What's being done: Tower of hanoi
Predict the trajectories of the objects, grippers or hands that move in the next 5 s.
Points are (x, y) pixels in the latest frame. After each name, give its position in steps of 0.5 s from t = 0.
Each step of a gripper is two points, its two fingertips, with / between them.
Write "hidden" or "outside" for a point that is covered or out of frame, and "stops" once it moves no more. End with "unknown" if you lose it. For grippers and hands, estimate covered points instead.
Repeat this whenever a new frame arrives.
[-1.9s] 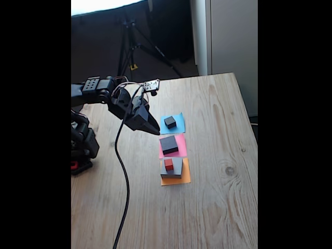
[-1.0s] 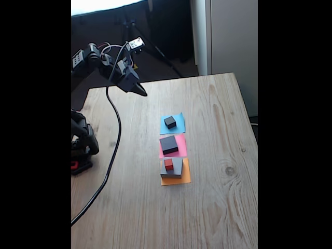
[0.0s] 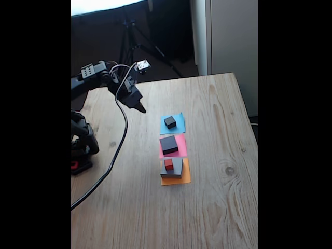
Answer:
black robot gripper: (145, 113)/(145, 110) (151, 122)/(145, 110) (161, 121)/(149, 105) (162, 123)/(150, 107) (165, 125)/(151, 108) (167, 126)/(153, 109) (171, 126)/(156, 109) (174, 126)/(161, 110) (175, 126)/(165, 112) (175, 125)/(168, 114) (174, 125)/(168, 116)

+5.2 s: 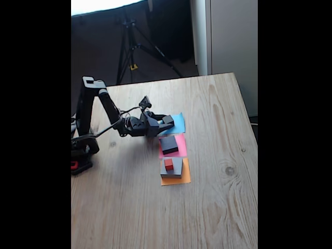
small black cube: (168, 121) (163, 112) (151, 84) (137, 81) (142, 118) (158, 132) (161, 139) (164, 139) (166, 139) (168, 139) (169, 137)
black robot gripper: (174, 125)/(168, 116) (168, 116)/(163, 108) (155, 91)/(151, 82) (141, 89)/(136, 78) (145, 125)/(142, 114) (162, 137)/(159, 127) (165, 144)/(163, 133) (168, 145)/(165, 134) (170, 145)/(167, 134) (172, 145)/(169, 133) (173, 144)/(169, 131)

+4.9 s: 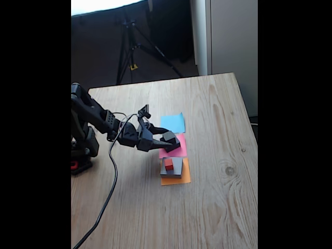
black robot gripper: (173, 145)/(170, 131) (173, 143)/(169, 128) (176, 135)/(173, 121) (152, 127)/(152, 123) (130, 118)/(131, 114) (137, 135)/(140, 126) (148, 152)/(154, 134) (157, 164)/(164, 144) (165, 172)/(171, 152) (167, 171)/(172, 153) (168, 171)/(173, 153)

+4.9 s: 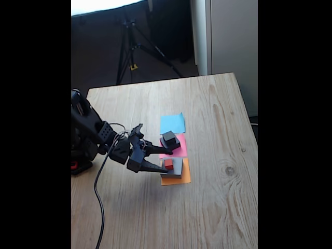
small red cube: (169, 164) (169, 164) (169, 164) (169, 164) (169, 163) (169, 163) (170, 156) (150, 132) (129, 108) (137, 110) (149, 118)
black robot gripper: (168, 171)/(173, 153) (169, 172)/(173, 155) (168, 170)/(172, 156) (168, 168)/(171, 158) (168, 167)/(171, 158) (169, 166)/(171, 157) (172, 159)/(174, 150) (152, 135)/(154, 127) (131, 110)/(132, 102) (139, 112)/(139, 104) (151, 119)/(151, 112)

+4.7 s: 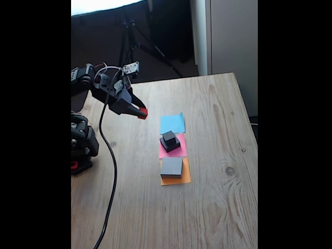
small red cube: (143, 114) (153, 121) (163, 127) (167, 131) stops
black robot gripper: (145, 115)/(145, 108) (155, 122)/(155, 115) (165, 130)/(165, 122) (168, 133)/(168, 125) (168, 134)/(167, 126) (168, 134)/(167, 126) (168, 134)/(168, 124) (169, 131)/(168, 118) (170, 128)/(168, 113) (160, 113)/(159, 107) (135, 98)/(136, 93)

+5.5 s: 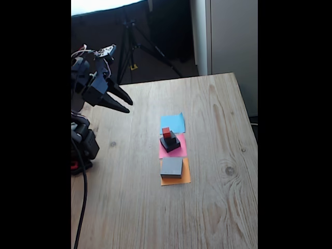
black robot gripper: (129, 112)/(132, 104) (143, 134)/(145, 112) (156, 156)/(158, 121) (161, 166)/(164, 130) (160, 173)/(164, 137) (159, 175)/(163, 141) (158, 178)/(161, 144) (159, 181)/(163, 146) (161, 182)/(165, 148) (164, 183)/(168, 150) (165, 183)/(169, 150)

